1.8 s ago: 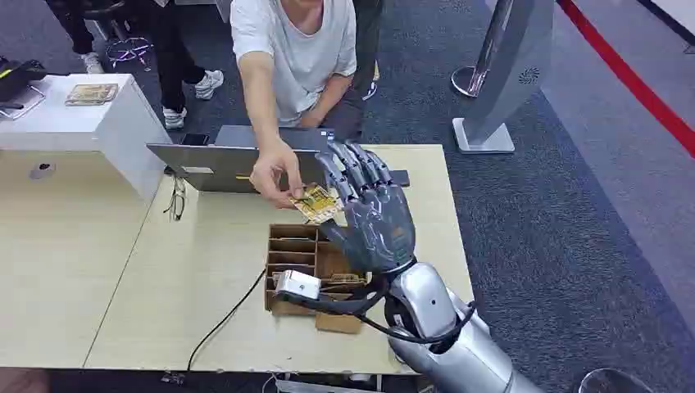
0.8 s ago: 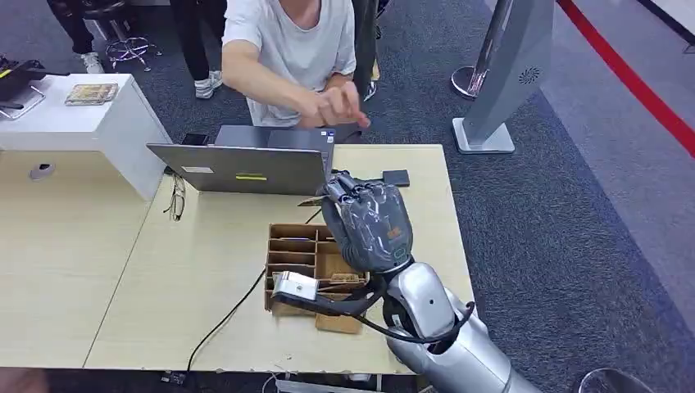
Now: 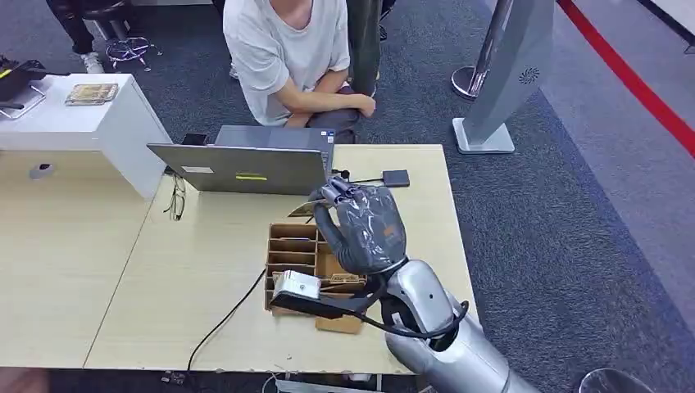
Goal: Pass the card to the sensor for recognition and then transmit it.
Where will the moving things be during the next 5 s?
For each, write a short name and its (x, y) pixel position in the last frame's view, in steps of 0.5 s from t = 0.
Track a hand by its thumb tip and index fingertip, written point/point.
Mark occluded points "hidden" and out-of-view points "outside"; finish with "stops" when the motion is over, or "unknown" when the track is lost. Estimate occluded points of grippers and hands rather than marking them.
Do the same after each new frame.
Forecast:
yellow picture card: (307, 208) (302, 242) (308, 258) (320, 265) (335, 272) (361, 279) (377, 287) (390, 296) (400, 307) (408, 315) (413, 310)
robot hand: (319, 208)/(314, 196) (317, 238)/(309, 227) (324, 253)/(319, 240) (333, 260)/(329, 248) (347, 267)/(343, 255) (375, 272)/(371, 260) (389, 278)/(386, 267) (401, 286)/(399, 274) (409, 294)/(407, 282) (415, 300)/(414, 287) (418, 298)/(415, 285)
human hand on the left: (367, 101)/(371, 111) (382, 110)/(384, 120) (389, 109)/(391, 119) stops

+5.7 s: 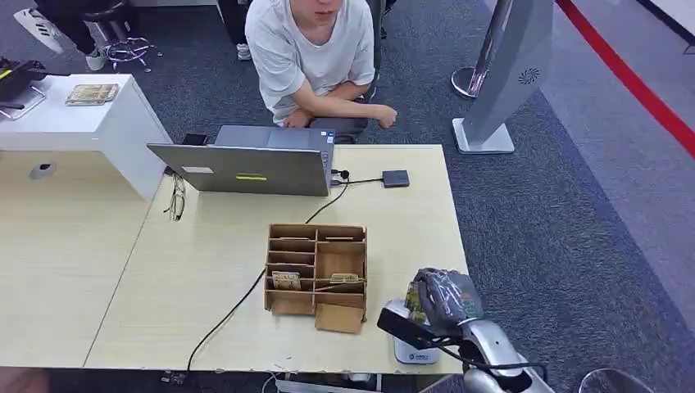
yellow picture card: (419, 304) (417, 309) (417, 317) (417, 322) stops
robot hand: (422, 295)/(416, 282) (419, 297)/(411, 284) (417, 302)/(409, 289) (416, 306)/(408, 293) stops

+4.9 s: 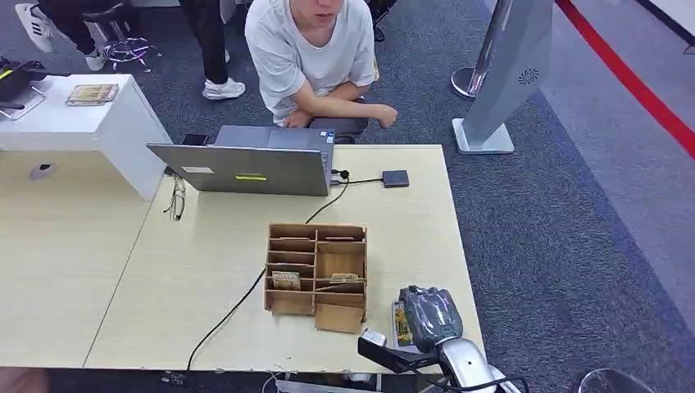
yellow picture card: (412, 324) (412, 324) (412, 324) (412, 322) (412, 322) (412, 322) (411, 321) (410, 318) (405, 289) (400, 259) (390, 228)
robot hand: (410, 306)/(403, 293) (410, 306)/(403, 293) (410, 306)/(403, 293) (410, 305)/(403, 292) (410, 305)/(403, 292) (410, 305)/(403, 292) (410, 303)/(403, 290) (410, 301)/(403, 288) (410, 272)/(403, 261) (409, 243)/(403, 233) (403, 211)/(396, 203)
human hand on the left: (389, 110)/(391, 122) (389, 110)/(391, 122) (389, 110)/(391, 122) (389, 110)/(391, 122) (389, 110)/(390, 122) (389, 110)/(390, 122) (389, 110)/(390, 122) (389, 110)/(391, 122) (387, 106)/(389, 118) (385, 103)/(386, 114) (372, 72)/(378, 79)

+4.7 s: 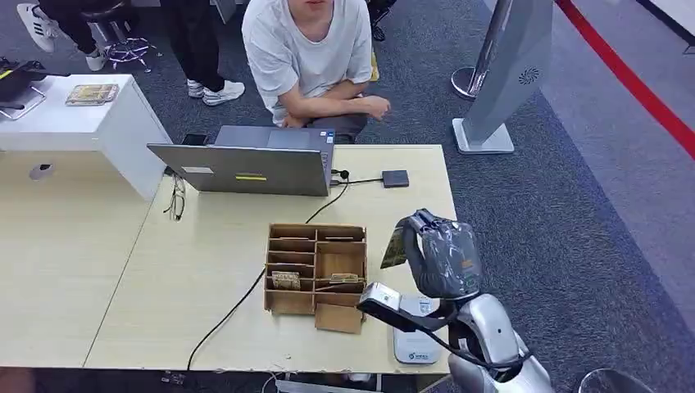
yellow picture card: (397, 248) (386, 216) (378, 187) (369, 170) (359, 169) (365, 77) hidden hidden (298, 112) (293, 110) (289, 108)
robot hand: (408, 231)/(403, 223) (399, 199)/(393, 191) (391, 171)/(386, 162) (381, 160)/(378, 145) (368, 174)/(371, 142) (343, 210)/(371, 132) (347, 264)/(371, 178) (342, 278)/(364, 192) (337, 292)/(357, 206) (342, 300)/(352, 223) (347, 309)/(346, 241)
human hand on the left: (384, 102)/(386, 113) (356, 102)/(373, 108) (334, 156)/(360, 169) (338, 171)/(352, 196) (340, 179)/(351, 198) (354, 78)/(358, 104) (318, 81)/(319, 98) (309, 94)/(308, 109) (301, 106)/(298, 119) (294, 106)/(290, 117) (287, 106)/(282, 114)
human hand on the right: (287, 118)/(283, 128) (287, 118)/(283, 128) (287, 118)/(283, 128) (287, 118)/(283, 128) (287, 118)/(283, 128) (285, 118)/(281, 127) (289, 110)/(279, 122) (298, 110)/(288, 123) (306, 110)/(296, 124) (301, 110)/(291, 123) (296, 111)/(286, 122)

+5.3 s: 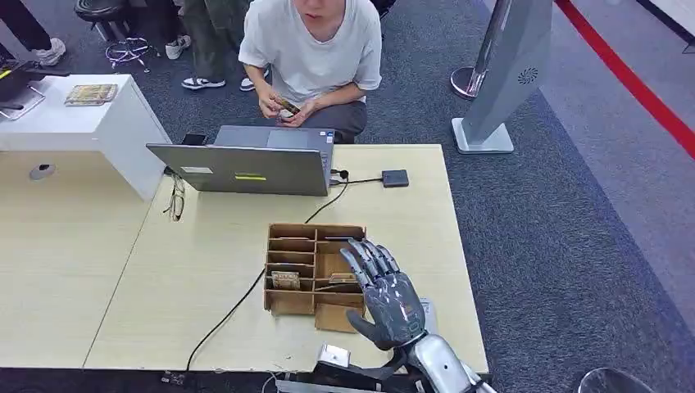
yellow picture card: (344, 282) (344, 282) (344, 282) (344, 282) (344, 282) (344, 282) (343, 279) (344, 277) (345, 277) (341, 266) (339, 249)
robot hand: (350, 314)/(343, 251) (340, 324)/(331, 261) (339, 317)/(330, 255) (345, 309)/(335, 245) (348, 303)/(340, 248) (349, 294)/(342, 263) (350, 289)/(346, 271) (352, 288)/(347, 273) (353, 285)/(348, 273) (350, 276)/(346, 266) (353, 264)/(349, 254)
human hand on the left: (282, 105)/(277, 113) (290, 107)/(284, 117) (297, 110)/(291, 119) (294, 112)/(289, 121) (296, 112)/(291, 121) (292, 112)/(289, 121) (291, 114)/(288, 122) (289, 114)/(286, 122) (291, 114)/(288, 122) (290, 112)/(287, 121) (287, 104)/(283, 107)

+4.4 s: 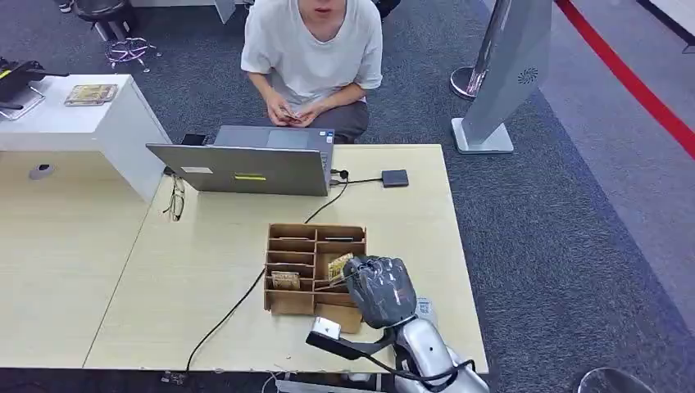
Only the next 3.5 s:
yellow picture card: (342, 270) (338, 251) (346, 240) (354, 229) (341, 195) (320, 140) (293, 100) (283, 116)
robot hand: (350, 279)/(345, 269) (351, 265)/(346, 255) (363, 259)/(358, 250) (370, 250)/(367, 240) (351, 221)/(349, 203) (325, 213)/(335, 167) (306, 231)/(333, 148) (307, 233)/(336, 150)
human hand on the left: (291, 113)/(289, 122) (285, 107)/(278, 116) (295, 88)/(303, 72) (292, 169)/(327, 165) (300, 175)/(326, 174) (300, 143)/(317, 144) (289, 98)/(294, 102) (282, 111)/(278, 117)

